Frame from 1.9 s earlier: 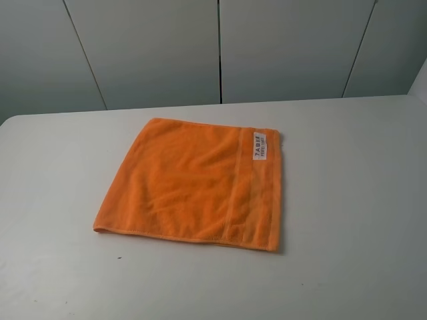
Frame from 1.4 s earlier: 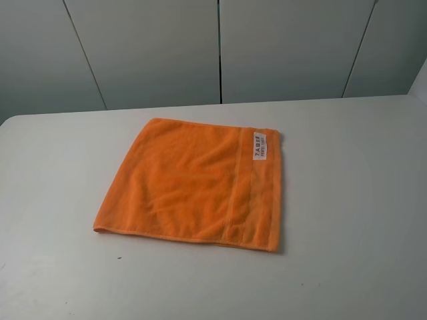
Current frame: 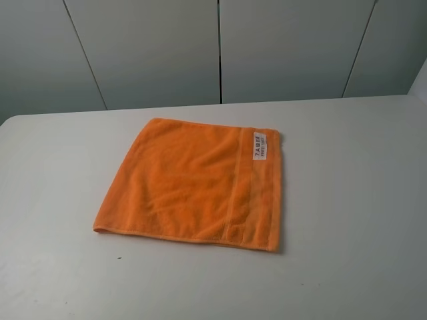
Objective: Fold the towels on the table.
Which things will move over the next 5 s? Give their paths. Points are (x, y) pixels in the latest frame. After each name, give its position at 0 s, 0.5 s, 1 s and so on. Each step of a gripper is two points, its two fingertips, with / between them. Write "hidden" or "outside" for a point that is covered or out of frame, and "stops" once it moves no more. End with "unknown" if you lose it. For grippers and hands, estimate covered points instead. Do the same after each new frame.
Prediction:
left gripper: outside outside (69, 167)/(46, 134) (95, 213)/(82, 176) (91, 227)/(93, 190) (92, 235)/(99, 200) (98, 245)/(104, 210) (99, 254)/(106, 217) (102, 257)/(110, 220) stops
right gripper: outside outside (319, 222)/(334, 161) (282, 285)/(272, 212) (256, 289)/(246, 225) (237, 280)/(239, 223) (244, 280)/(247, 228) (250, 278)/(253, 229) (253, 276)/(256, 229) (252, 270)/(259, 226) (250, 269)/(258, 225)

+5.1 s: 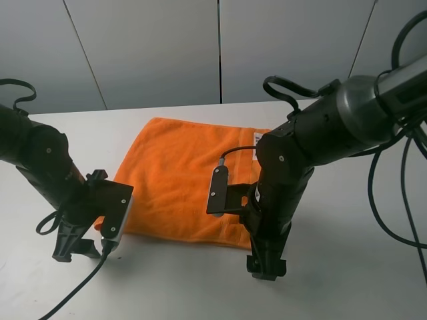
orange towel: (196, 183) (197, 179) (197, 175) (198, 170) (200, 160) (201, 153) (202, 145) (207, 140) (210, 147) (212, 142) (212, 142)
left gripper: (103, 257)/(111, 221) (107, 237)/(112, 211) (112, 217)/(114, 201) (113, 197)/(114, 190) (108, 175)/(109, 170) (113, 147)/(112, 141) (119, 133)/(118, 129) (132, 125)/(130, 120) (144, 138)/(143, 133) (144, 129)/(142, 124) (145, 132)/(139, 121)
right gripper: (250, 269)/(258, 225) (253, 246)/(258, 216) (257, 223)/(259, 206) (262, 200)/(262, 193) (269, 174)/(269, 168) (275, 148)/(275, 142) (272, 133)/(272, 128) (274, 121)/(274, 115) (276, 135)/(276, 129) (274, 126)/(274, 121) (278, 133)/(277, 117)

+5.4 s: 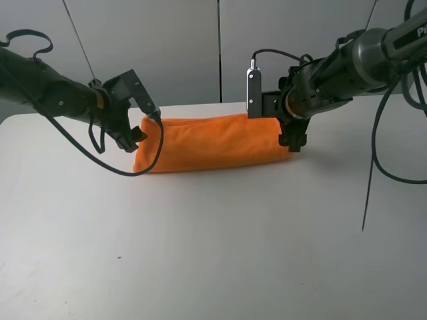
left gripper: (147, 137)/(136, 120) (139, 138)/(138, 124) (141, 130)/(145, 114) (146, 139)/(149, 122) (150, 147)/(153, 129) (153, 152)/(155, 133) (154, 154)/(156, 136) stops
right gripper: (281, 142)/(279, 114) (270, 121)/(269, 104) (278, 107)/(321, 93) (271, 115)/(312, 104) (263, 124)/(303, 116) (263, 127)/(300, 124) (267, 127)/(301, 131) (271, 128)/(305, 134) (268, 127)/(301, 135) (265, 135)/(298, 143) (249, 136)/(287, 144)

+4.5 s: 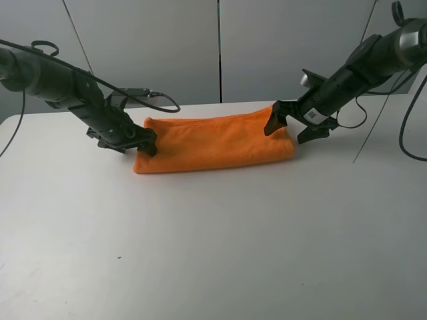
orange towel: (214, 142) (214, 142) (211, 143) (206, 143) (195, 142) (179, 142) (176, 142) (173, 143) stops
left gripper: (154, 156)/(157, 137) (154, 156)/(157, 137) (154, 156)/(157, 137) (152, 157)/(156, 138) (151, 157)/(155, 139) (151, 157)/(155, 139) (151, 157)/(155, 139) (151, 157)/(155, 139) (151, 157)/(155, 139) (151, 158)/(154, 139) (131, 128)/(133, 108)
right gripper: (266, 135)/(299, 143) (249, 136)/(288, 144) (250, 142)/(271, 144) (248, 136)/(255, 136) (223, 129)/(230, 129) (188, 125)/(195, 126) (177, 117)/(184, 119) (165, 120)/(172, 123) (166, 133)/(173, 135) (167, 138)/(173, 140) (167, 137)/(173, 139)

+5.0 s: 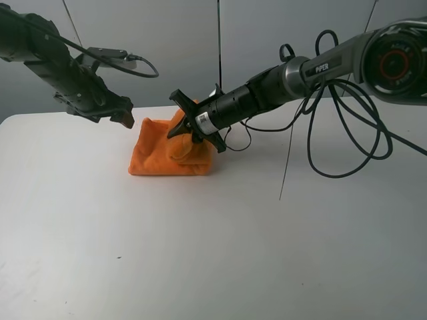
left gripper: (131, 128)/(133, 108) (95, 71)/(61, 65) (83, 49)/(39, 47) (81, 47)/(37, 47) outside outside outside outside outside outside outside
right gripper: (167, 137)/(173, 139) (147, 120)/(174, 143) (114, 113)/(149, 143) (102, 112)/(141, 140) (180, 116)/(216, 148) (279, 121)/(310, 159) (377, 126)/(404, 171) outside outside outside outside

